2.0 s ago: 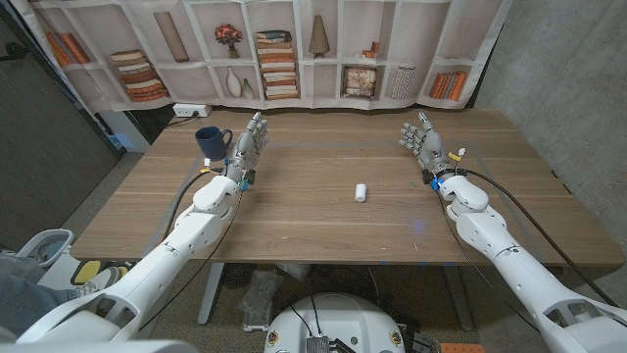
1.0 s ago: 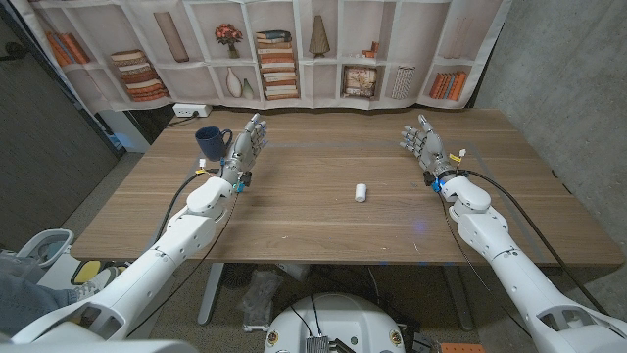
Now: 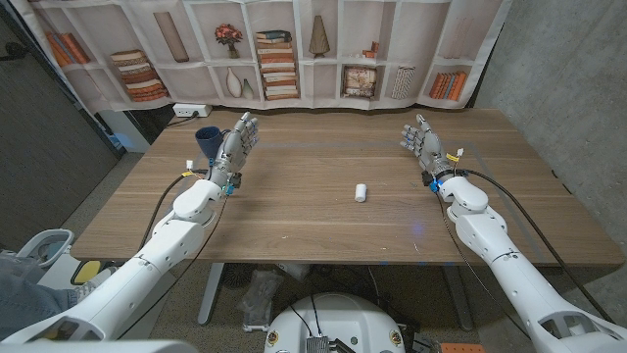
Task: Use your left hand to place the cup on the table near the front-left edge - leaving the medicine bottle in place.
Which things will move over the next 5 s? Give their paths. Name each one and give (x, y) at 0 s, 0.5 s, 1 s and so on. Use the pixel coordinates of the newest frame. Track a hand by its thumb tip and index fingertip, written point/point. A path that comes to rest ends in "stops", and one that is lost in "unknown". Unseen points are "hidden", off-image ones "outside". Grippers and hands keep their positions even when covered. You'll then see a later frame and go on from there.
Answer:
left hand: (248, 113)/(256, 120) (242, 112)/(250, 119) (236, 111)/(245, 118) (230, 111)/(239, 117) (223, 111)/(232, 116) (215, 111)/(224, 116) (209, 111)/(218, 116) (203, 112)/(211, 117) (195, 113)/(203, 118) (186, 114)/(194, 119) (177, 114)/(186, 119)

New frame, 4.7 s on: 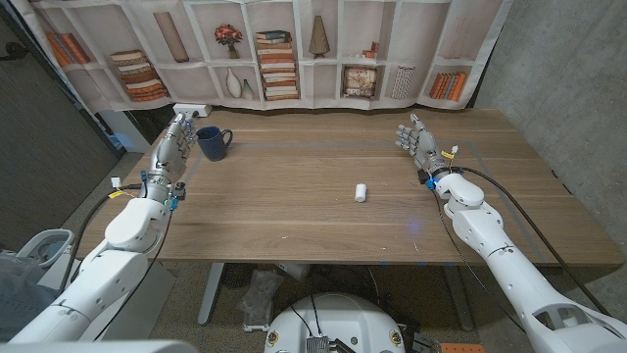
left hand: (181, 114)/(190, 119) (173, 114)/(182, 119) (164, 114)/(173, 120) (155, 115)/(165, 121) (148, 118)/(158, 124) (140, 120)/(150, 126) (141, 122)/(146, 128) (144, 124)/(141, 128) (151, 127)/(136, 126) (152, 129)/(131, 126) (154, 129)/(128, 126)

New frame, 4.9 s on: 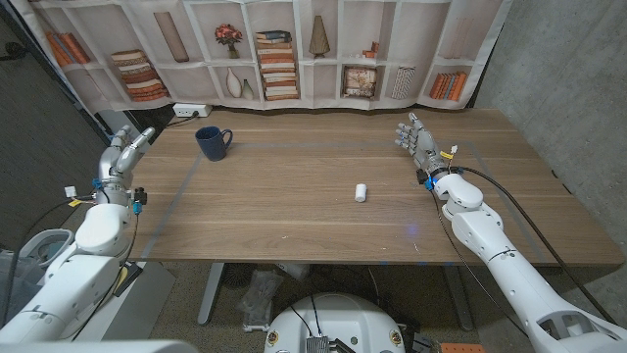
left hand: (153, 129)/(128, 126) (156, 129)/(126, 126) (160, 128)/(126, 124) (166, 129)/(130, 124) (171, 130)/(135, 125) (177, 132)/(141, 126) (182, 134)/(146, 127) (187, 135)/(152, 128) (191, 136)/(155, 129) (194, 138)/(157, 130) (199, 138)/(161, 130)
right hand: (410, 114)/(400, 125) (412, 114)/(401, 125) (413, 114)/(402, 125) (414, 114)/(402, 126) (415, 116)/(403, 126) (418, 115)/(406, 126) (420, 115)/(408, 126) stops

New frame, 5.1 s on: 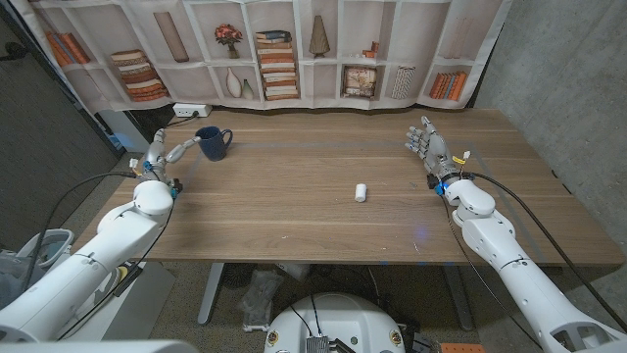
left hand: (200, 138)/(162, 130) (204, 139)/(167, 130) (206, 139)/(170, 130) (209, 138)/(173, 130) (211, 138)/(176, 129) (213, 137)/(178, 128) (217, 136)/(182, 127) (221, 137)/(186, 128) (223, 138)/(189, 129) stops

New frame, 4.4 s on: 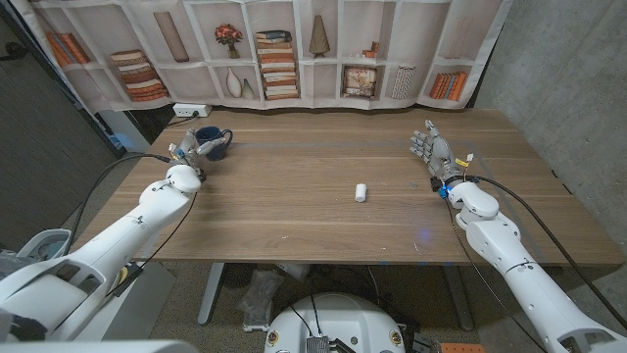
left hand: (225, 139)/(192, 130) (226, 140)/(193, 130) (227, 140)/(194, 130) (227, 140)/(195, 130) (228, 140)/(196, 131) stops

